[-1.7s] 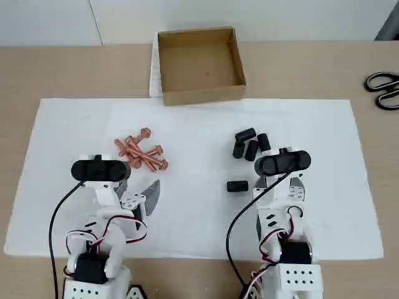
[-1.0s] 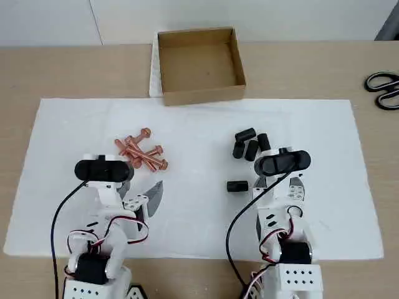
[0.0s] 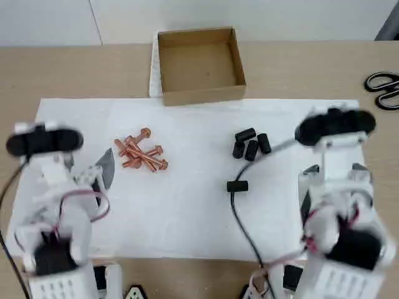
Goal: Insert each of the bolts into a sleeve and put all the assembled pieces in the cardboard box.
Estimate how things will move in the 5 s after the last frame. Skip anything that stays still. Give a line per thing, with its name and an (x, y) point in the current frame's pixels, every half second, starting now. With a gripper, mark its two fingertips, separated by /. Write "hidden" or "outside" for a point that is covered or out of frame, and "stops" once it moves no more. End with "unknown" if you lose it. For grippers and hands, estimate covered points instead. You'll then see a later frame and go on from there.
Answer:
left gripper: (70, 151)/(112, 148) (74, 154)/(115, 149) (76, 156)/(117, 150) (76, 156)/(117, 150) (76, 156)/(118, 151) (76, 156)/(118, 151) (76, 156)/(118, 151) (76, 155)/(117, 150) (74, 156)/(115, 151) (76, 163)/(117, 159) (76, 163)/(117, 160)
right gripper: (317, 164)/(355, 163) (293, 148)/(330, 141) (282, 129)/(317, 119) (300, 119)/(333, 112) (298, 127)/(327, 121) (321, 94)/(354, 88) (332, 80)/(368, 74) (291, 138)/(324, 130) (254, 177)/(274, 158) (229, 190)/(243, 166) (232, 194)/(244, 170)

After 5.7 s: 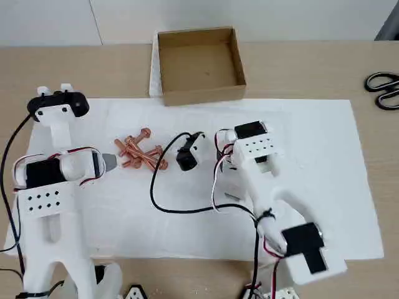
black sleeve: hidden hidden hidden hidden (257, 186) (254, 185) (253, 185) (253, 186) (258, 184) (266, 179) (268, 179)
left gripper: (76, 163)/(117, 160) (76, 163)/(117, 160) (76, 163)/(117, 160) (76, 163)/(117, 160) (76, 163)/(117, 160) (76, 163)/(117, 160) (76, 163)/(117, 160) (76, 163)/(117, 160) (78, 162)/(117, 159) (80, 159)/(118, 156) (91, 154)/(125, 152)
right gripper: (237, 199)/(245, 174) (239, 198)/(246, 175) (243, 192)/(252, 171) (258, 181)/(276, 167) (254, 187)/(273, 178) (248, 186)/(266, 175) (246, 188)/(261, 176) (246, 189)/(258, 179) (251, 186)/(262, 177) (260, 179)/(271, 172) (261, 179)/(273, 171)

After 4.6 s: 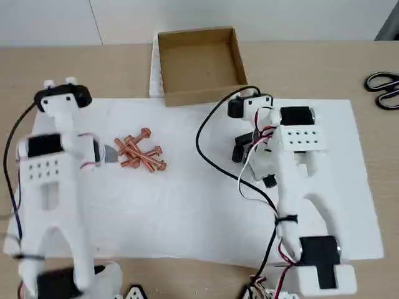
copper bolt: (140, 154) (140, 154) (140, 154) (141, 155) (145, 159) (147, 161) (145, 158) (144, 156) (142, 152) (133, 143) (122, 144)
copper bolt: (145, 158) (145, 158) (145, 158) (147, 157) (151, 155) (152, 155) (152, 155) (153, 154) (152, 154) (147, 156) (132, 173)
copper bolt: (135, 142) (135, 142) (135, 142) (135, 142) (137, 143) hidden (147, 145) stops
copper bolt: (127, 153) (127, 153) (127, 153) (127, 153) (126, 154) (121, 158) (117, 160) stops
left gripper: (81, 159)/(118, 156) (94, 153)/(126, 151) (107, 148)/(134, 146) (119, 143)/(141, 143) (128, 145)/(148, 145) (137, 147)/(156, 147) (137, 144)/(157, 143) (138, 140)/(157, 139) (137, 135)/(157, 135) (136, 128)/(153, 128) (115, 122)/(133, 122)

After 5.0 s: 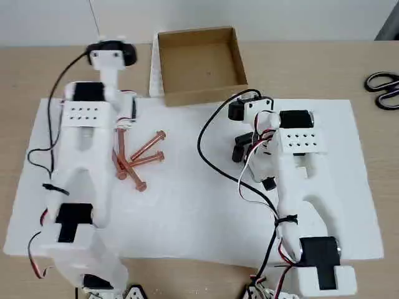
black sleeve: (267, 181) (267, 185) (267, 185) (267, 185) (268, 181) hidden hidden (261, 162) (247, 163) (232, 164) (226, 164)
copper bolt: (122, 144) (122, 144) (122, 144) (120, 142) (115, 121) (106, 101) (97, 91) (129, 104) (154, 110) (180, 117) (188, 124)
left gripper: (115, 122)/(133, 122) (111, 133)/(128, 131) (114, 137)/(129, 135) (114, 133)/(126, 131) (110, 113)/(120, 111) (101, 95)/(112, 94) (90, 85)/(104, 84) (121, 100)/(137, 100) (146, 107)/(163, 108) (171, 115)/(188, 116) (179, 121)/(196, 123)
right gripper: (261, 181)/(272, 173) (260, 185)/(272, 178) (260, 185)/(272, 178) (260, 185)/(272, 178) (261, 181)/(273, 173) (264, 172)/(277, 165) (267, 164)/(281, 156) (254, 163)/(269, 156) (238, 162)/(254, 156) (223, 161)/(239, 156) (216, 160)/(232, 156)

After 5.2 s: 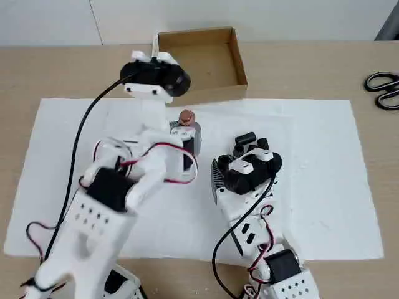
black sleeve: (225, 164) (217, 168) (217, 169) (217, 169) (214, 170) (211, 173) (211, 173) hidden hidden hidden hidden
copper bolt: (186, 126) (197, 138) (199, 145) (199, 145) (199, 145) (200, 149) (202, 154) (205, 154) (205, 154) (205, 159) hidden
left gripper: (177, 124)/(195, 126) (187, 134)/(205, 137) (191, 141)/(208, 145) (191, 141)/(208, 145) (191, 142)/(208, 145) (191, 146)/(208, 149) (194, 150)/(210, 154) (198, 151)/(213, 155) (198, 151)/(213, 155) (197, 156)/(212, 160) (195, 162)/(210, 166)
right gripper: (216, 161)/(231, 156) (208, 167)/(223, 160) (208, 168)/(223, 160) (208, 168)/(223, 160) (206, 170)/(220, 161) (202, 172)/(216, 163) stops

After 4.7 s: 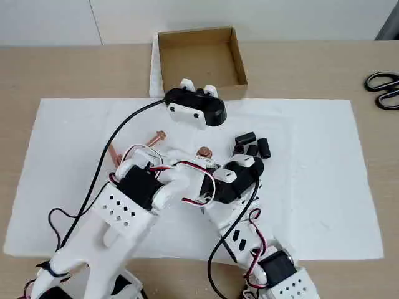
black sleeve: hidden hidden hidden (241, 164) (254, 128) hidden hidden hidden (204, 69) stops
copper bolt: (204, 161) hidden hidden (240, 159) (253, 122) hidden hidden hidden (206, 66) stops
left gripper: (197, 159)/(212, 163) (193, 164)/(209, 168) (186, 162)/(211, 169) (142, 159)/(180, 162) (111, 159)/(156, 161) (102, 161)/(148, 163) stops
right gripper: (200, 173)/(214, 164) (201, 172)/(215, 163) (201, 172)/(215, 163) (222, 164)/(237, 158) (243, 123)/(260, 118) (236, 83)/(251, 79) (208, 62)/(220, 59) (192, 47)/(212, 42) (199, 17)/(229, 14) (222, 3)/(257, 2) (249, 15)/(293, 12)

